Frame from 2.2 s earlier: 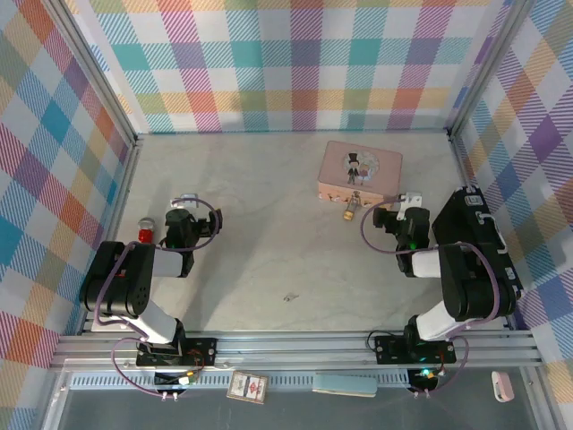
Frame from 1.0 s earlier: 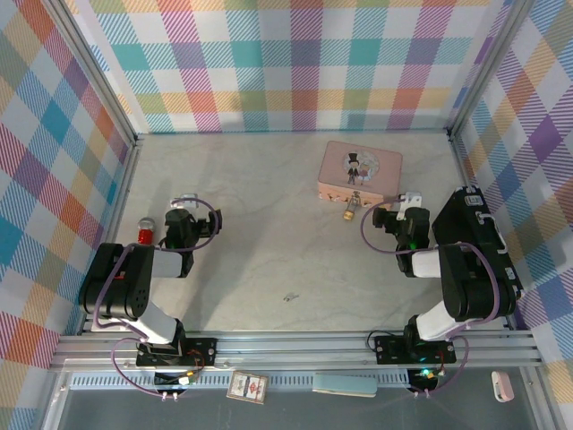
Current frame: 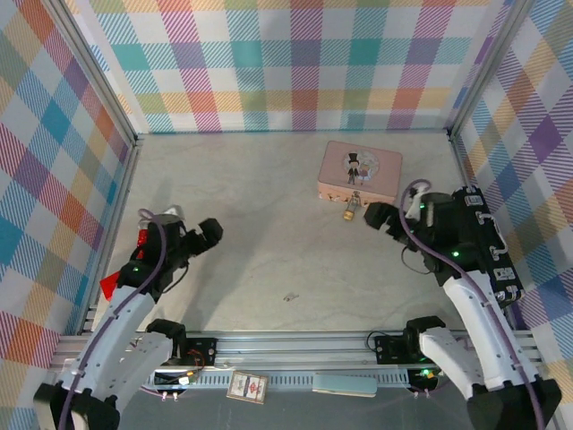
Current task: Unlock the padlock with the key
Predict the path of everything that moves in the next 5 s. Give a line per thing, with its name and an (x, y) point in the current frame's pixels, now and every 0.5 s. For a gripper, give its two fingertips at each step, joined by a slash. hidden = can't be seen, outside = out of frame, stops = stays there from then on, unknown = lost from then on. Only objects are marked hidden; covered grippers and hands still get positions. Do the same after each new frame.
small silver key: (291, 297) (291, 297) hidden hidden hidden hidden hidden hidden hidden (283, 282) hidden
robot's left gripper: (189, 241)/(216, 226) (218, 260)/(248, 258) (200, 255)/(230, 253) stops
robot's right gripper: (368, 211)/(395, 223) (312, 271)/(340, 276) (290, 295)/(305, 297) (285, 298)/(294, 301) (286, 301)/(293, 303) (284, 297)/(290, 299) (288, 297)/(296, 298) (284, 298)/(292, 299) (280, 291)/(286, 291) (279, 272)/(287, 270) (277, 285)/(286, 286)

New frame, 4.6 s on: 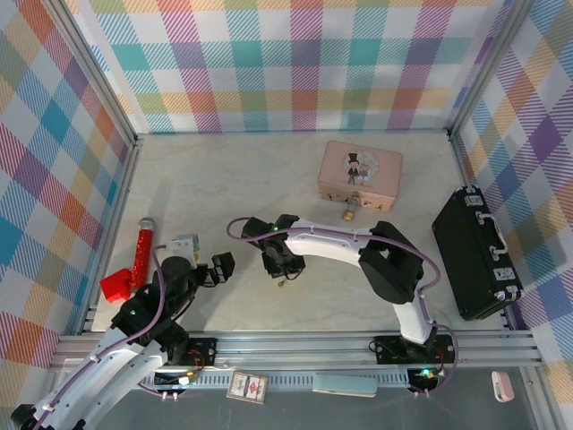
small silver key: (283, 282) hidden hidden hidden hidden hidden hidden (268, 254) (276, 238) hidden hidden
robot's left gripper: (198, 255)/(228, 253) (198, 255)/(228, 253) (198, 255)/(228, 253) (198, 255)/(227, 253) (198, 255)/(227, 253) (198, 255)/(228, 253) (207, 260)/(236, 255) (218, 262)/(242, 251) (220, 257)/(243, 249) (237, 234)/(260, 241) (209, 227)/(237, 232)
robot's right gripper: (280, 272)/(288, 270) (278, 287)/(287, 288) (278, 288)/(286, 290) (278, 289)/(285, 290) (282, 287)/(283, 287) (297, 284)/(297, 284) (294, 270)/(294, 270) (275, 261)/(275, 261) (275, 249)/(276, 249) (283, 217)/(283, 217) (316, 238)/(323, 239)

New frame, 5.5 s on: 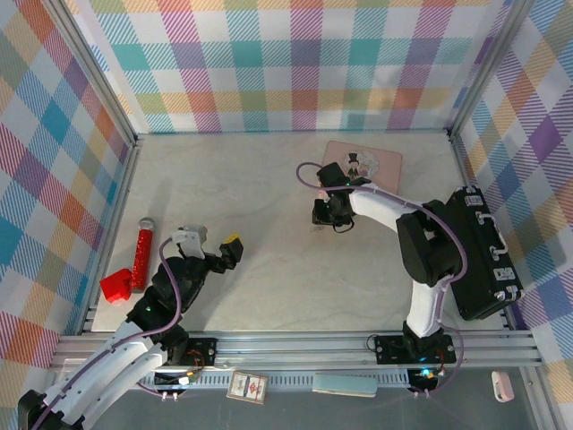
small silver key: (318, 228) (318, 229) (316, 229) (312, 229) (301, 229) (285, 230) (269, 230) (261, 231) (258, 233) stops
robot's left gripper: (207, 229)/(237, 234) (206, 229)/(236, 233) (205, 229)/(235, 233) (204, 229)/(235, 232) (211, 233)/(240, 236) (230, 237)/(250, 234) (241, 239)/(257, 235) (247, 240)/(258, 237) (251, 239)/(258, 237) stops
robot's right gripper: (317, 221)/(326, 221) (317, 228)/(325, 228) (319, 228)/(322, 228) (318, 230)/(318, 230) (302, 227)/(302, 227) (281, 230)/(281, 230) (273, 230)/(273, 230) (266, 234)/(266, 234) (263, 237)/(263, 237) stops

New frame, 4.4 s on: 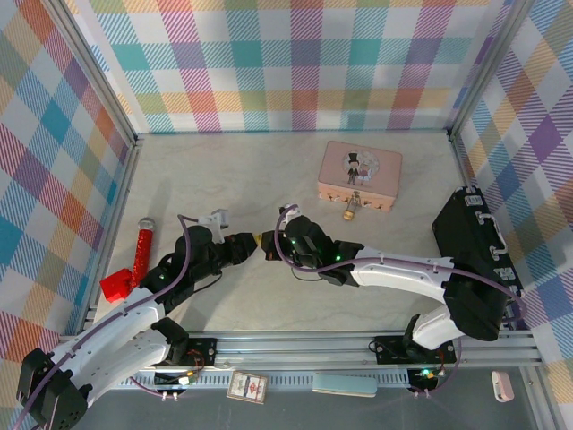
small silver key: (256, 235) (256, 236) (256, 231) (271, 223) (294, 229) (296, 237) (297, 241) (297, 241) (298, 242) (302, 243) (317, 238)
robot's left gripper: (252, 239)/(257, 237) (253, 238)/(255, 238) (253, 234)/(253, 234) (271, 218)/(272, 218) (296, 226)/(297, 226) (296, 237)/(296, 237) (296, 242)/(296, 242) (296, 242)/(296, 243) (297, 243)/(297, 244) (297, 235)/(298, 249) (278, 203)/(297, 232)
robot's right gripper: (262, 238)/(262, 238) (262, 240)/(262, 240) (259, 241)/(268, 241) (298, 219)/(311, 224) (307, 231)/(316, 239) (306, 234)/(311, 242) (304, 235)/(308, 242) (300, 237)/(303, 243) (299, 239)/(301, 241) (305, 239)/(305, 239) (324, 230)/(324, 230)

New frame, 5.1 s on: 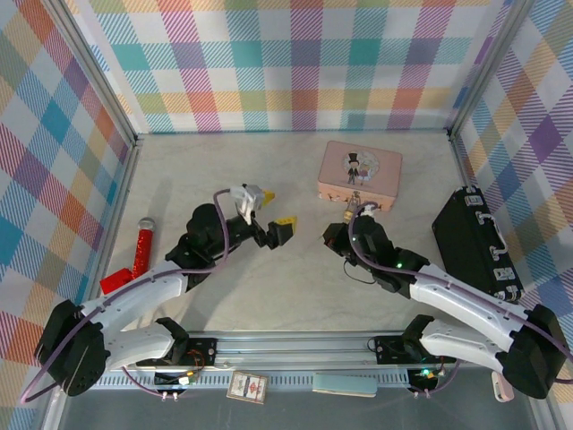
small silver key: (322, 236) (315, 227) (311, 222) (309, 220) (306, 218) (305, 218) (305, 218) (291, 221) (278, 224) (281, 226) (294, 234)
robot's left gripper: (275, 197)/(296, 218) (260, 216)/(280, 213) (283, 223)/(291, 217) (297, 220)/(301, 216) (302, 219)/(304, 217) (303, 218)/(303, 218) (304, 216)/(304, 216) (284, 225)/(284, 225) (274, 218)/(275, 218) (273, 222)/(273, 222) (291, 232)/(291, 232)
robot's right gripper: (326, 230)/(326, 230) (319, 225)/(319, 225) (314, 215)/(314, 215) (309, 213)/(309, 214) (309, 214)/(309, 214) (310, 214)/(310, 214) (315, 218)/(321, 222) (317, 232)/(331, 232) (315, 232)/(330, 233) (318, 236)/(332, 237) (324, 234)/(335, 234)

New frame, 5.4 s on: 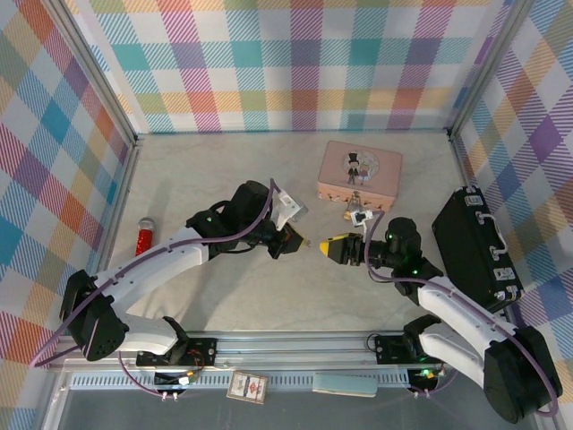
small silver key: (308, 244) (312, 245) (312, 245) (312, 245) (313, 246) (313, 247) (313, 248) (313, 248) (331, 250) (357, 253) (383, 256)
robot's left gripper: (304, 241)/(304, 242) (309, 243)/(309, 243) (309, 241)/(309, 242) (309, 241)/(309, 242) (310, 244)/(310, 244) (311, 246)/(311, 246) (312, 247)/(312, 248) (312, 247)/(312, 248) (308, 233)/(314, 242) (305, 209)/(323, 214) (328, 208)/(346, 210)
robot's right gripper: (321, 245)/(326, 242) (319, 247)/(322, 241) (319, 248)/(322, 242) (319, 247)/(322, 241) (319, 249)/(321, 243) (315, 254)/(315, 250) (315, 253)/(315, 249) (315, 251)/(316, 250) (321, 246)/(322, 246) (361, 250)/(362, 250) (386, 261)/(386, 261)

